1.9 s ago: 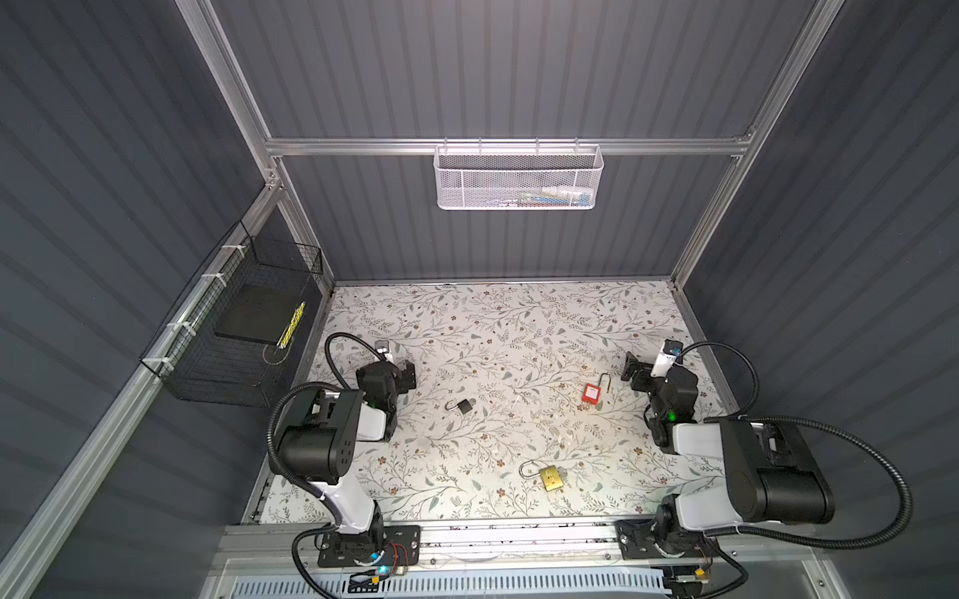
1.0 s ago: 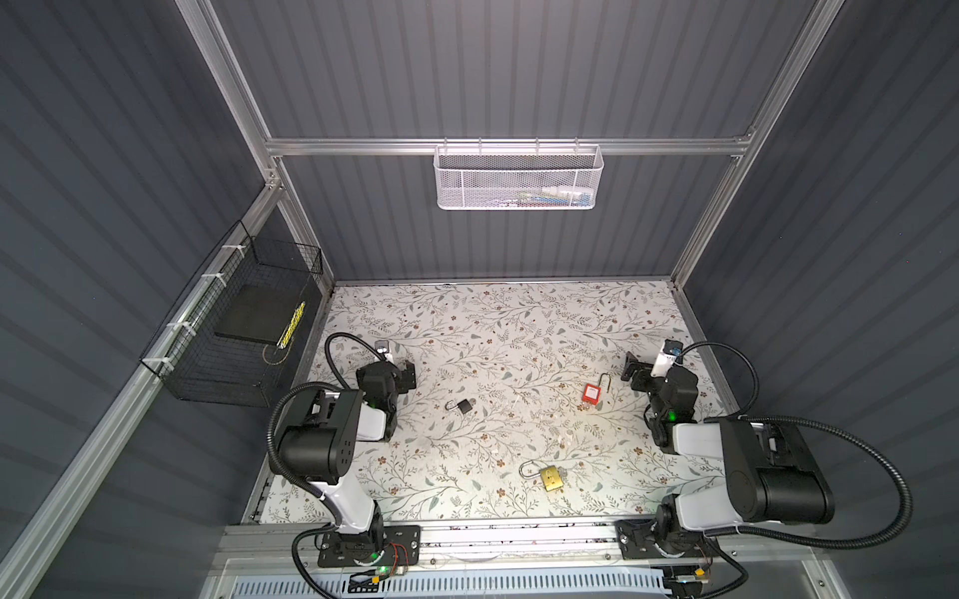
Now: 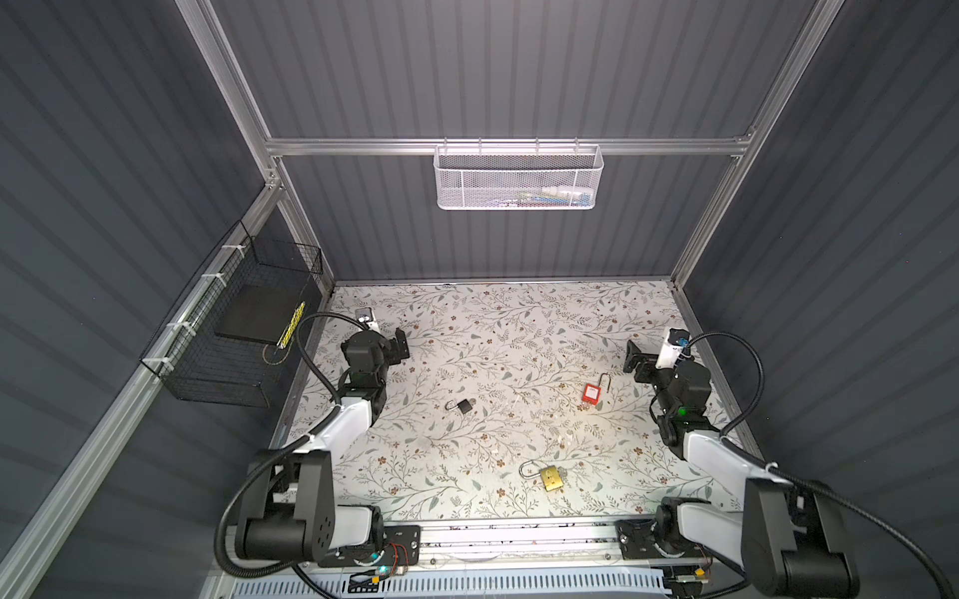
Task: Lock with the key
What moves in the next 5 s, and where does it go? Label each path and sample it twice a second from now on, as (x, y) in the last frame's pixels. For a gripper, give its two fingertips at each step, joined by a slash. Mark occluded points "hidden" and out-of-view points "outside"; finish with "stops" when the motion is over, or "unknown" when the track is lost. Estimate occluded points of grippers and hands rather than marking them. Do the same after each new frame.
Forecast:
robot's left gripper: (361, 337)/(399, 331) (398, 370)/(434, 360) (429, 406)/(458, 388) (448, 426)/(474, 405) (458, 402)/(484, 384) (450, 392)/(477, 375) (421, 393)/(448, 374) (411, 411)/(437, 389) stops
robot's right gripper: (629, 343)/(667, 346) (597, 354)/(634, 352) (527, 413)/(555, 398) (509, 397)/(536, 381) (509, 412)/(532, 392) (495, 424)/(514, 398) (472, 414)/(488, 393) (461, 408)/(473, 391) (463, 411)/(472, 399) stops

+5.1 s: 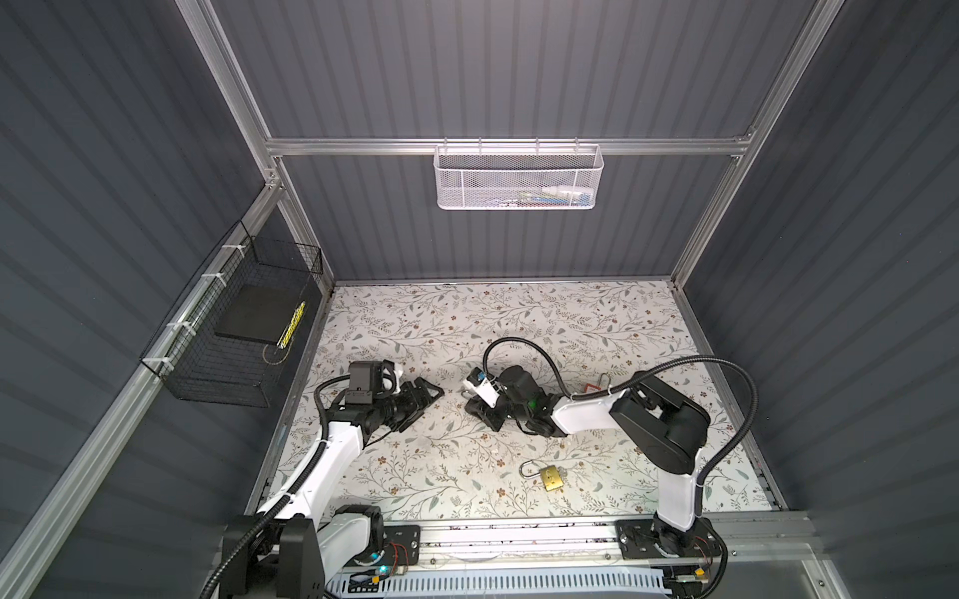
small black padlock: (470, 400) (469, 397) (465, 394) (461, 393) (462, 387) (466, 361) (468, 343) (468, 340) (468, 341) (474, 345) (486, 355)
small silver key: hidden hidden hidden hidden (475, 391) (479, 365) (481, 348) (481, 346) (481, 347) (486, 350) (500, 359)
robot's left gripper: (424, 411)/(443, 393) (453, 402)/(465, 392) (459, 396)/(466, 390) (461, 392)/(463, 390) (461, 388)/(464, 385) (465, 355)/(467, 353) (464, 337)/(465, 337) (465, 338)/(466, 337) (464, 339)/(465, 339) (461, 348)/(467, 345) (458, 345)/(467, 341)
robot's right gripper: (466, 410)/(472, 401) (467, 404)/(472, 393) (460, 403)/(464, 391) (457, 403)/(461, 391) (455, 409)/(463, 386) (485, 363)/(493, 351) (484, 352)/(487, 350) (470, 348)/(472, 347) (468, 346)/(469, 346) (476, 344)/(476, 344) (494, 357)/(495, 356)

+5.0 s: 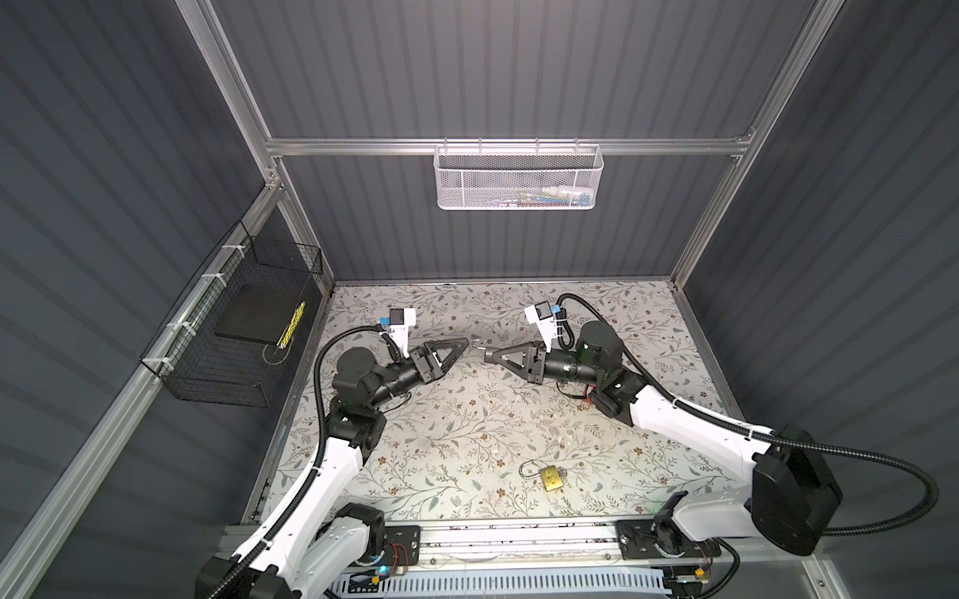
small black padlock: (487, 353) (479, 371) (477, 370) (475, 370) (475, 370) (475, 370) (477, 366) (480, 360) stops
robot's right gripper: (493, 355)/(494, 354) (485, 374)/(486, 372) (481, 373)/(483, 371) (479, 372)/(480, 370) (481, 373)/(482, 372) (480, 375)/(482, 373) (479, 369)/(480, 367) (482, 361)/(483, 359) stops

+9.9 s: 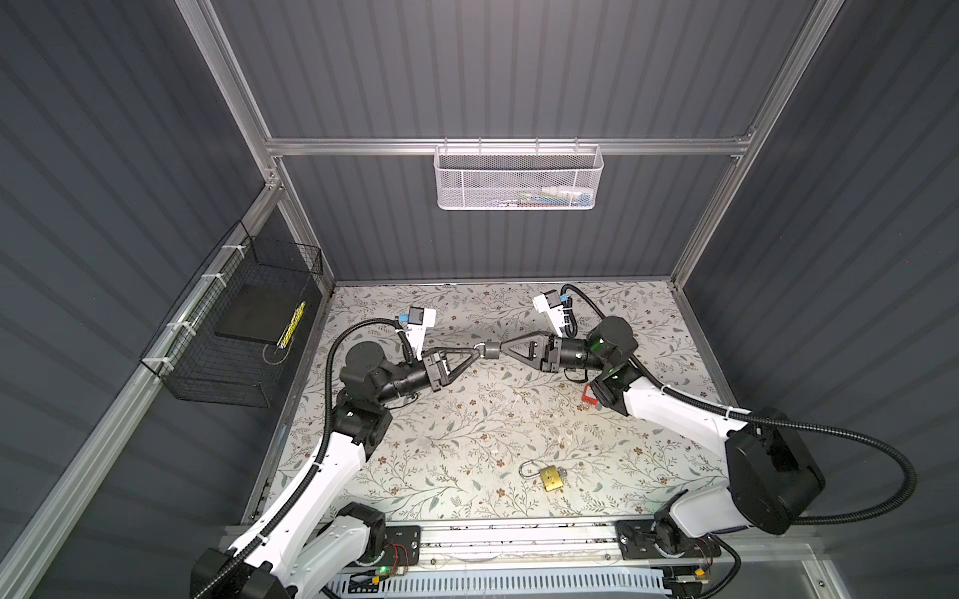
small black padlock: (489, 350) (485, 353) (482, 373) (478, 392) (475, 404) (474, 411) stops
small silver key: (503, 349) (501, 352) (512, 361) (523, 371) (523, 377) (516, 383) (509, 388) stops
robot's left gripper: (478, 352)/(478, 353) (474, 354)/(474, 354) (469, 352)/(469, 352) (470, 385)/(471, 385) (468, 413)/(468, 412) (461, 418)/(467, 415) (463, 411)/(474, 406) (454, 404)/(469, 395) (452, 420)/(470, 406) (459, 419)/(476, 405) (466, 416)/(482, 403)
robot's right gripper: (501, 348)/(501, 347) (502, 351)/(502, 351) (514, 348)/(514, 348) (525, 361)/(526, 361) (520, 382)/(521, 382) (512, 389)/(513, 389) stops

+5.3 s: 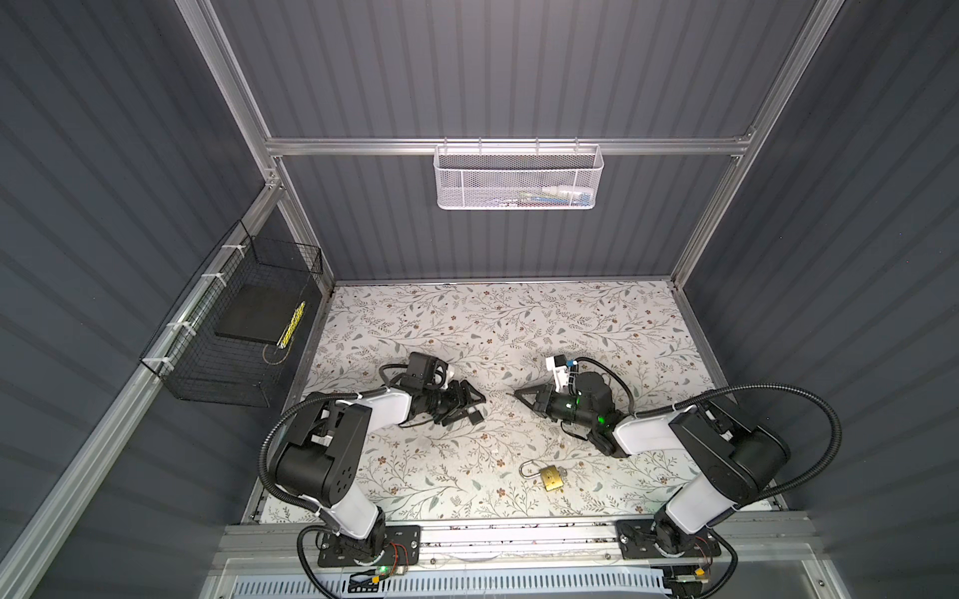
small silver key: (514, 394) (515, 394) (516, 395) (514, 401) (499, 407) (496, 412) (496, 418) (496, 418) hidden hidden (496, 418)
robot's left gripper: (469, 413)/(485, 400) (470, 411)/(486, 397) (473, 409)/(489, 396) (466, 398)/(484, 386) (452, 406)/(471, 394) (447, 415)/(467, 403) stops
robot's right gripper: (515, 394)/(515, 394) (516, 394)/(516, 395) (516, 394)/(516, 394) (517, 404)/(517, 404) (502, 408)/(503, 408) (498, 410)/(501, 412) (494, 403)/(506, 414) (487, 404)/(500, 416) (482, 409)/(495, 420) (483, 410)/(496, 422) (523, 418)/(542, 435)

